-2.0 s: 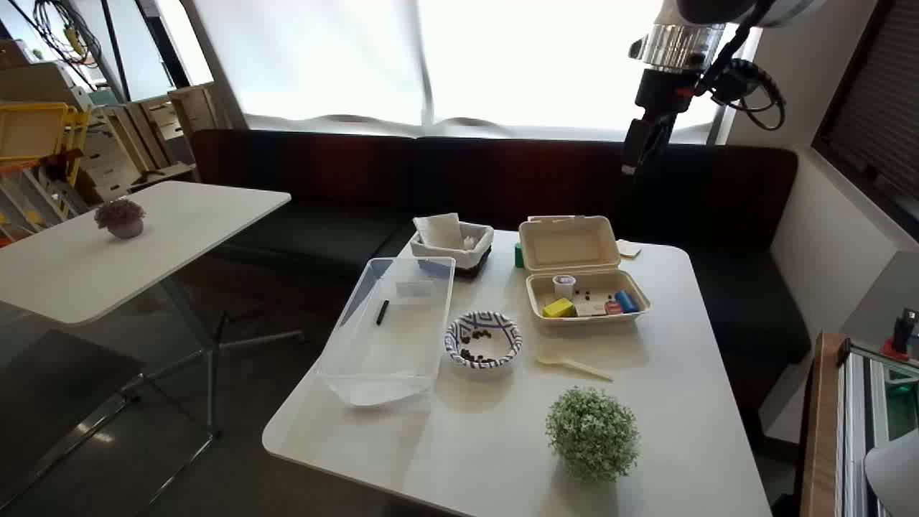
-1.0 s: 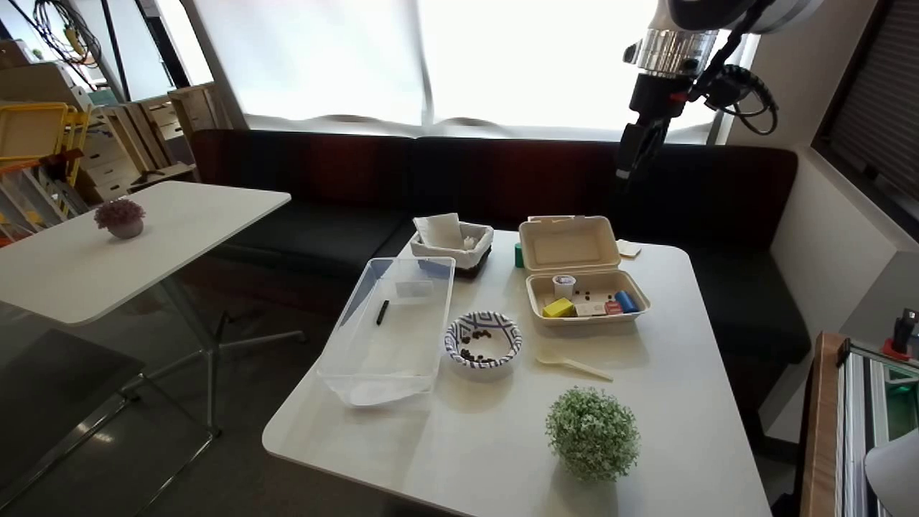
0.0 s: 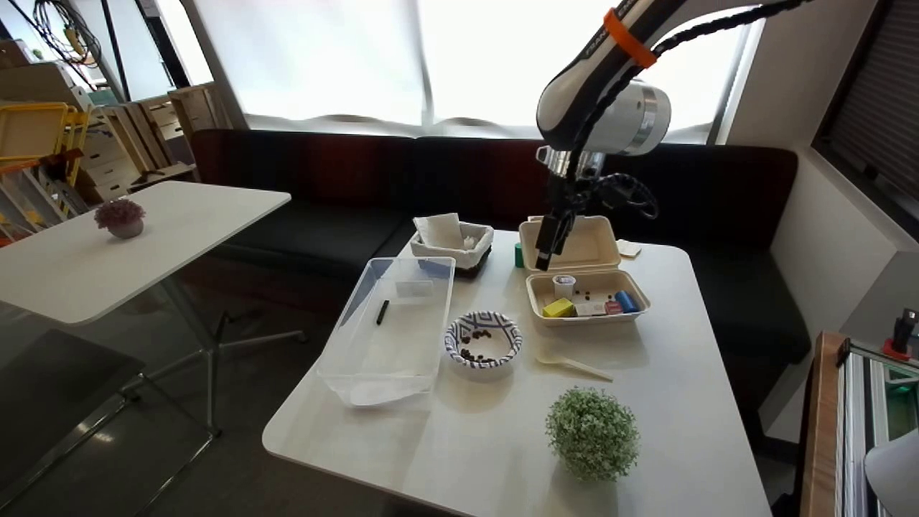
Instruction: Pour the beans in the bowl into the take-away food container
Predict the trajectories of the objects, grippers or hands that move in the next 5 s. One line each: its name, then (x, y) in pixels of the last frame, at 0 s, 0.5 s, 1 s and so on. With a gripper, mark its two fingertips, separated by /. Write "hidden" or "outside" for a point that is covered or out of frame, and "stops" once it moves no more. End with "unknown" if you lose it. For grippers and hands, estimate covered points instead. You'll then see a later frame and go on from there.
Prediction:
patterned paper bowl: (482, 343) (482, 343) (482, 343) (482, 343) (482, 340) (481, 338) (477, 336) (474, 328) (486, 301) (512, 273) (538, 246)
dark beans: (478, 349) (478, 349) (478, 349) (478, 349) (478, 347) (477, 345) (473, 343) (469, 338) (479, 312) (504, 285) (530, 257)
gripper: (555, 254)/(543, 269) (529, 279)/(515, 294) (528, 275)/(514, 289) (513, 290)/(500, 304) (504, 302)/(490, 315) (496, 312)/(486, 321) (487, 321)/(486, 322) (488, 318)/(487, 319) (498, 287)/(497, 288) (532, 237)/(530, 237) (577, 214)/(575, 215)

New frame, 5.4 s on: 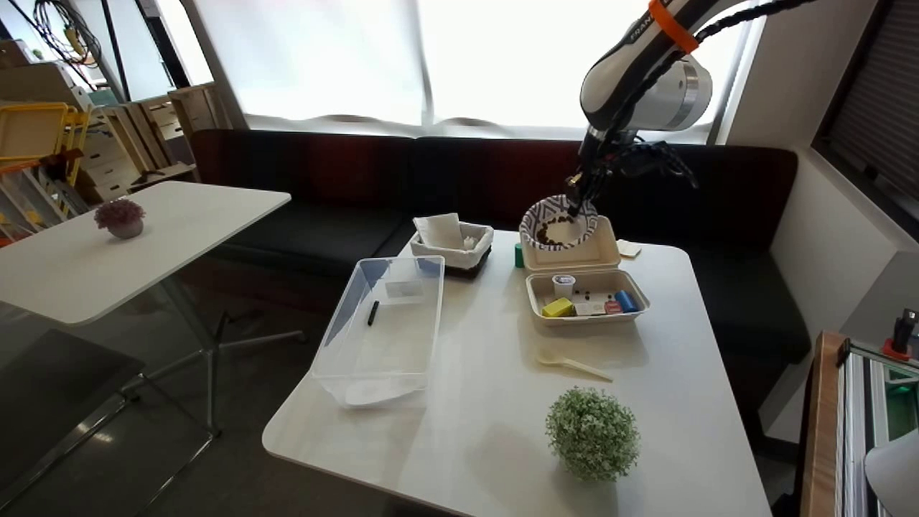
patterned paper bowl: (559, 224) (564, 227) (577, 231) (589, 242) (606, 246) (616, 246) (621, 247) (620, 250) (616, 253) (612, 255) (608, 258)
dark beans: (550, 236) (555, 240) (567, 243) (579, 252) (599, 258) (610, 260) (616, 265) (616, 272) (613, 279) (609, 285) (604, 291)
gripper: (575, 214)/(573, 215) (581, 217)/(579, 218) (597, 218)/(595, 219) (610, 225)/(608, 226) (628, 224)/(626, 226) (636, 223)/(634, 225) (638, 225)/(636, 227) (636, 226)/(634, 228) (632, 223)/(631, 225) (636, 218)/(634, 221) (627, 219)/(626, 222)

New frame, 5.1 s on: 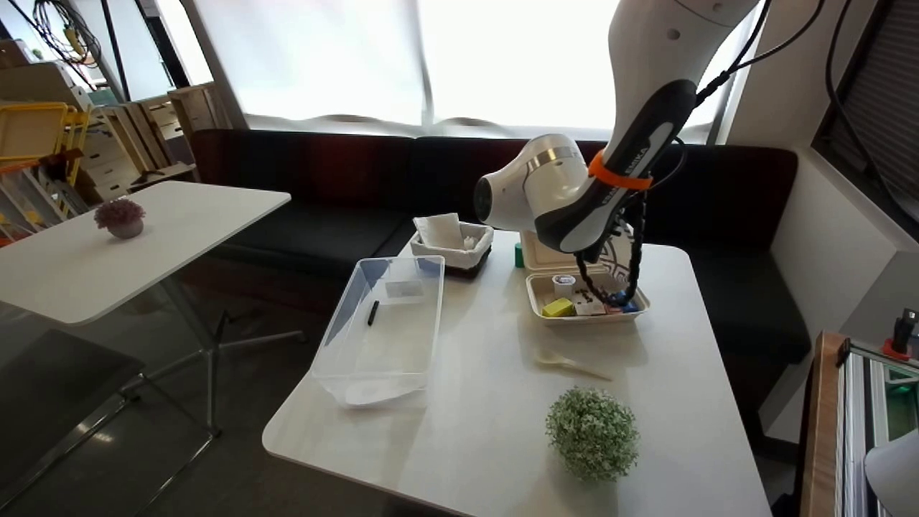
patterned paper bowl: (607, 258) (599, 265) (582, 257) (562, 217) (551, 223) (524, 251) (518, 262) (522, 277) (516, 293) (499, 295) (488, 299)
gripper: (624, 218)/(623, 221) (619, 218)/(618, 220) (597, 222)/(595, 225) (581, 193)/(579, 195) (574, 207)/(571, 208) (547, 243)/(545, 244) (532, 263)/(530, 263) (544, 279)/(543, 279) (530, 293)/(529, 293) (512, 289)/(510, 289) (502, 287)/(500, 288)

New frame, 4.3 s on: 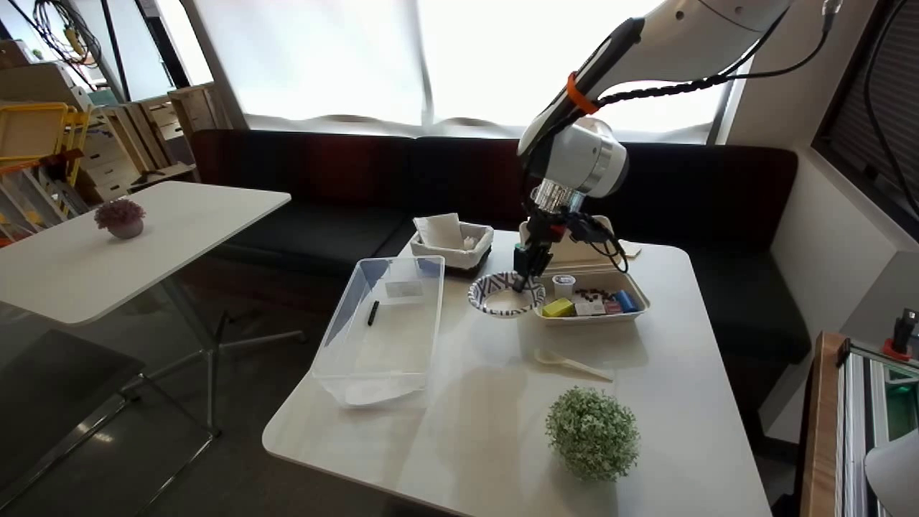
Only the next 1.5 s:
patterned paper bowl: (507, 296) (491, 294) (485, 305) (481, 316)
gripper: (520, 291)/(519, 291) (505, 286)/(503, 287) (504, 288)/(495, 291) (501, 263)/(478, 275)

